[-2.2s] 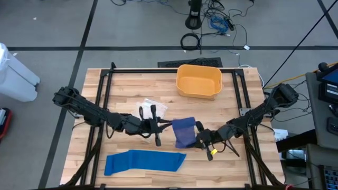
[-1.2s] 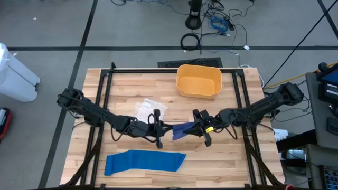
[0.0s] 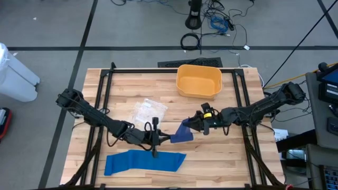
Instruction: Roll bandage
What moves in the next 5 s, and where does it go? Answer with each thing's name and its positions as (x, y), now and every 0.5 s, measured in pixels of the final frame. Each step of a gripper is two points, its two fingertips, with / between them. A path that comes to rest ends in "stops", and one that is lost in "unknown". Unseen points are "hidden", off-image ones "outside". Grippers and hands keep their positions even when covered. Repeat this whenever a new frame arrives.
dark purple bandage: (182, 133) (181, 141) (181, 145) (183, 141) (184, 136) (184, 136) (183, 136) (181, 134) (179, 134) (178, 134) (178, 136)
robot's right gripper: (183, 123)/(182, 121) (187, 137)/(185, 136) (192, 136)/(188, 133) (192, 142)/(191, 135) (182, 140)/(182, 133) (182, 137)/(182, 137) (182, 143)/(182, 143) (181, 140)/(181, 140) (180, 139)/(180, 138) (185, 152)/(185, 151) (195, 139)/(195, 137)

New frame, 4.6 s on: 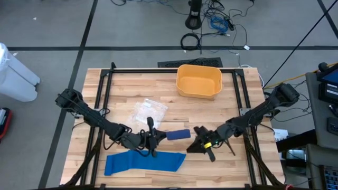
dark purple bandage: (178, 135) (178, 136) (178, 137) (179, 137) (179, 135) (180, 134) (180, 134) (180, 135) (181, 131) (185, 127) (187, 132)
robot's left gripper: (170, 134)/(170, 134) (170, 134)/(170, 135) (171, 136)/(171, 137) (171, 136)/(171, 136) (171, 133)/(171, 134) (171, 133)/(171, 133) (172, 132)/(172, 133) (173, 136)/(173, 136) (173, 132)/(173, 134) (161, 120)/(163, 126) (153, 113)/(156, 118)
robot's right gripper: (187, 151)/(187, 150) (194, 142)/(193, 139) (191, 145)/(190, 135) (190, 140)/(190, 132) (190, 141)/(190, 133) (193, 140)/(193, 132) (190, 142)/(190, 134) (187, 139)/(187, 132) (187, 139)/(187, 138) (191, 129)/(191, 128) (192, 135)/(192, 135)

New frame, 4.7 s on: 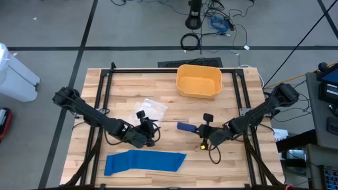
dark purple bandage: (187, 127) (187, 135) (187, 135) (187, 134) (191, 139) (193, 142) (194, 147) (195, 148) (195, 149) (195, 150) (196, 156)
robot's left gripper: (158, 120)/(160, 126) (151, 110)/(154, 115) (152, 105)/(155, 110) (152, 105)/(155, 110) (154, 106)/(158, 112) (164, 112)/(167, 118) stops
robot's right gripper: (192, 130)/(192, 130) (192, 138)/(192, 138) (192, 138)/(192, 137) (191, 140)/(192, 137) (197, 145)/(197, 137) (204, 154)/(202, 147) (210, 155)/(208, 147) (198, 155)/(197, 150) (195, 145)/(195, 145) (195, 152)/(195, 152) (198, 162)/(198, 162)

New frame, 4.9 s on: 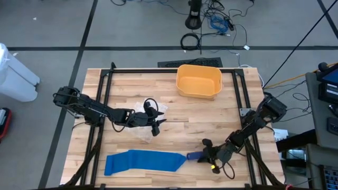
dark purple bandage: (196, 155) (196, 158) (197, 160) (197, 162) (197, 164) (197, 163) (196, 161) (193, 155) (193, 150) (195, 153) (197, 156)
robot's right gripper: (198, 161)/(198, 161) (198, 164)/(198, 164) (197, 162)/(197, 162) (194, 155)/(194, 155) (195, 147)/(195, 147) (200, 167)/(200, 167) (197, 167)/(197, 167) (193, 158)/(193, 158) (194, 153)/(194, 153) (200, 161)/(200, 161) (200, 162)/(200, 162)

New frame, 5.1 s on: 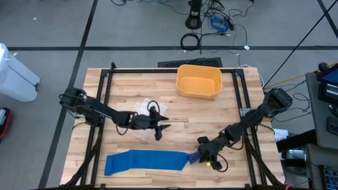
dark purple bandage: (197, 156) (197, 156) (194, 155) (188, 144) (183, 137) (181, 137) (180, 137) (178, 136) stops
robot's left gripper: (169, 119)/(170, 125) (182, 128)/(183, 135) (181, 127)/(182, 133) (180, 126)/(181, 132) (178, 127)/(180, 133) (180, 128)/(181, 134) (178, 128)/(179, 134) (178, 128)/(179, 134) (176, 128)/(177, 134) (174, 129)/(175, 135) (173, 128)/(174, 134)
robot's right gripper: (200, 162)/(200, 162) (203, 163)/(203, 163) (197, 156)/(197, 156) (188, 129)/(188, 129) (190, 139)/(190, 139) (186, 136)/(186, 136) (181, 134)/(181, 134) (175, 129)/(175, 129) (174, 130)/(174, 130) (174, 131)/(174, 131) (176, 124)/(176, 124)

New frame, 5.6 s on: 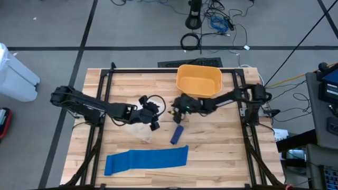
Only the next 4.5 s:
clear plastic bag: (148, 119) (147, 119) (147, 119) (146, 121) (148, 125) (148, 126) (148, 125) stops
robot's left gripper: (159, 107)/(162, 113) (150, 105)/(152, 110) (146, 104)/(149, 109) (146, 104)/(149, 109) (154, 108)/(156, 113) (158, 115)/(160, 120) (160, 119)/(160, 125) (160, 118)/(161, 124) (160, 120)/(160, 120) (156, 111)/(156, 111)
robot's right gripper: (168, 111)/(171, 106) (159, 107)/(161, 101) (161, 107)/(162, 105) (164, 107)/(164, 107) (166, 116)/(166, 116) (168, 121)/(168, 121) (167, 121)/(167, 121) (167, 123)/(167, 123) (166, 124)/(166, 124) (164, 126)/(164, 126)

